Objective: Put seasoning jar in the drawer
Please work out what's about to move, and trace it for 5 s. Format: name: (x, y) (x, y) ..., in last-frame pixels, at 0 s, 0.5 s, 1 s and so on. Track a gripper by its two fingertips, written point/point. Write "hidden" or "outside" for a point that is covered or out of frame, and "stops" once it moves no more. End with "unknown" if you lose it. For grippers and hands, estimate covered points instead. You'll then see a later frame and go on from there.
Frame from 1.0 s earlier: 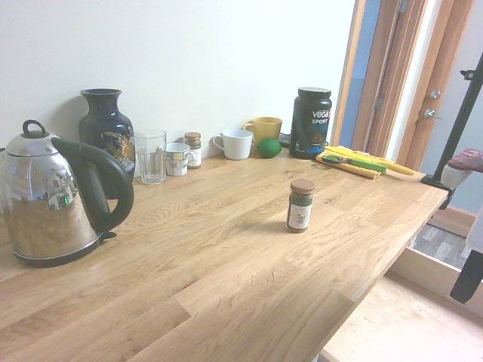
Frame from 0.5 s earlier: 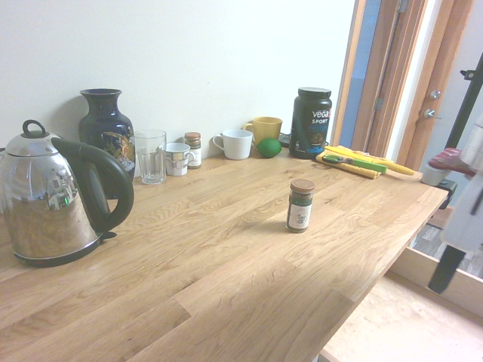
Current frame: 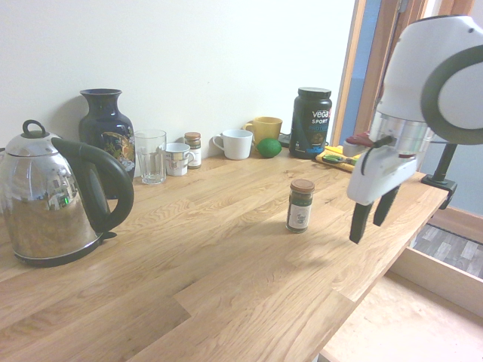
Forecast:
seasoning jar with green herbs and copper lid: (300, 206) (300, 206) (300, 206) (299, 206) (298, 209) (301, 204) (326, 190) (385, 210) (433, 257) (445, 307) (443, 337)
white robot gripper with black fingers: (355, 241)/(377, 224) (310, 227)/(334, 211) (285, 225)/(309, 209) (284, 226)/(308, 211) (289, 230)/(307, 218) (291, 225)/(308, 214) (313, 213)/(329, 203) (369, 235)/(383, 223) (415, 282)/(428, 268) (430, 331)/(441, 315) (430, 357)/(441, 343)

